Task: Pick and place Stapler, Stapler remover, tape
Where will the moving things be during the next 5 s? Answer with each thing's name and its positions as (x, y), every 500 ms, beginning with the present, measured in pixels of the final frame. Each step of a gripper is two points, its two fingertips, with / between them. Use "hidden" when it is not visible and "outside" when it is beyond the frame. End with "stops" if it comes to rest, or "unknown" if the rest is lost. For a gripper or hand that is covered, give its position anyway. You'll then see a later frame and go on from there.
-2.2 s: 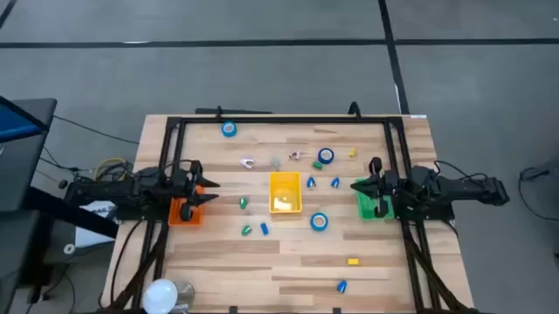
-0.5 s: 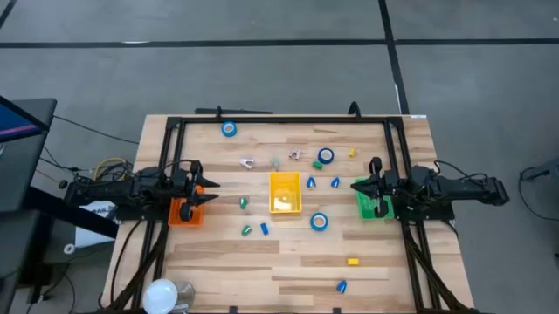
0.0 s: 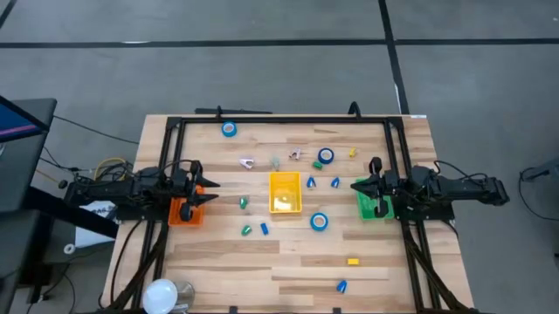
robot's right gripper: (350, 186)/(350, 186) (350, 186)/(350, 186) (350, 186)/(350, 186) (350, 186)/(350, 186) (350, 186)/(350, 186) (350, 186)/(350, 186) (356, 175)/(356, 175) (363, 164)/(363, 164) (364, 154)/(364, 154) (358, 151)/(358, 151) (345, 156)/(345, 156)

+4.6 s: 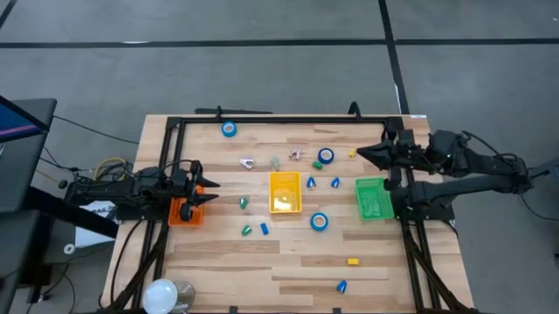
robot's right gripper: (356, 151)/(356, 151) (342, 157)/(342, 157) (325, 175)/(325, 175) (316, 194)/(316, 194) (316, 205)/(316, 205) (321, 214)/(320, 212) (328, 214)/(326, 211) (325, 219)/(323, 216) (326, 225)/(320, 218) (326, 231)/(316, 221) (330, 232)/(320, 223)

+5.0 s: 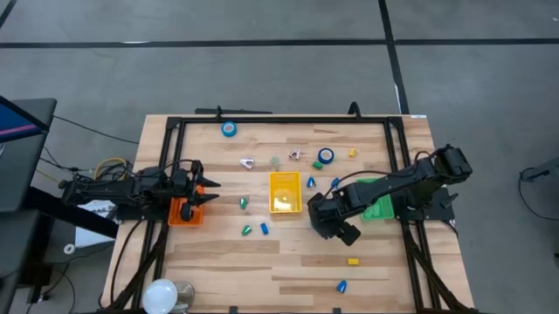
light blue tape roll: (319, 222) (319, 222) (319, 222) (318, 222) (317, 222) (309, 219) (296, 207) (289, 197) (287, 191) (284, 186) (284, 185)
robot's right gripper: (330, 232)/(320, 223) (330, 231)/(321, 222) (328, 231)/(320, 222) (326, 229)/(322, 225) (324, 228)/(322, 226) (315, 228)/(313, 226) (300, 217)/(298, 214) (290, 194)/(289, 191) (285, 183)/(284, 179) (284, 190)/(283, 187) (285, 192)/(284, 189)

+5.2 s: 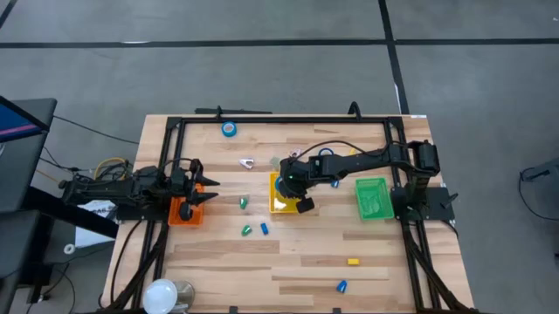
light blue tape roll: (284, 185) (283, 198) (283, 203) stops
robot's right gripper: (285, 193)/(284, 189) (286, 198)/(284, 190) (288, 191)/(285, 181) (299, 180)/(297, 169) (309, 187)/(306, 176) (321, 176)/(320, 164) (332, 167)/(330, 155) stops

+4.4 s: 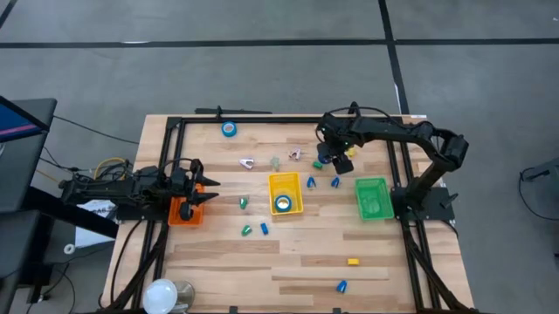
dark blue tape roll: (326, 156) hidden hidden hidden hidden hidden hidden (299, 168) (283, 171) (284, 176) (284, 182)
robot's right gripper: (330, 161)/(326, 149) (331, 166)/(327, 155) (332, 166)/(328, 155) (330, 167)/(327, 159) (330, 165)/(328, 162) (327, 158)/(326, 155) (316, 158)/(315, 155) (303, 176)/(301, 173) (284, 181)/(283, 178) (280, 184)/(279, 180) (282, 191)/(282, 188)

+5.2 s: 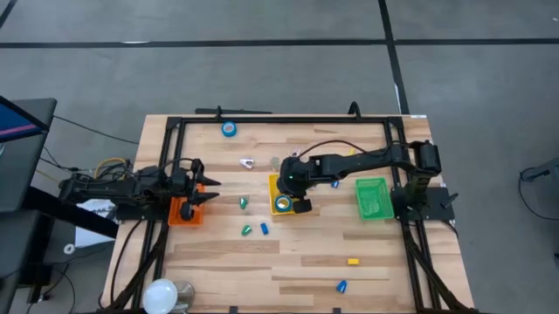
robot's right gripper: (285, 193)/(284, 190) (286, 199)/(285, 194) (288, 201)/(285, 190) (295, 185)/(293, 173) (314, 176)/(311, 166) (317, 175)/(310, 167) (317, 180)/(309, 175) (314, 180)/(308, 172) (311, 182)/(309, 170) (307, 185)/(306, 171) (311, 186)/(311, 172)

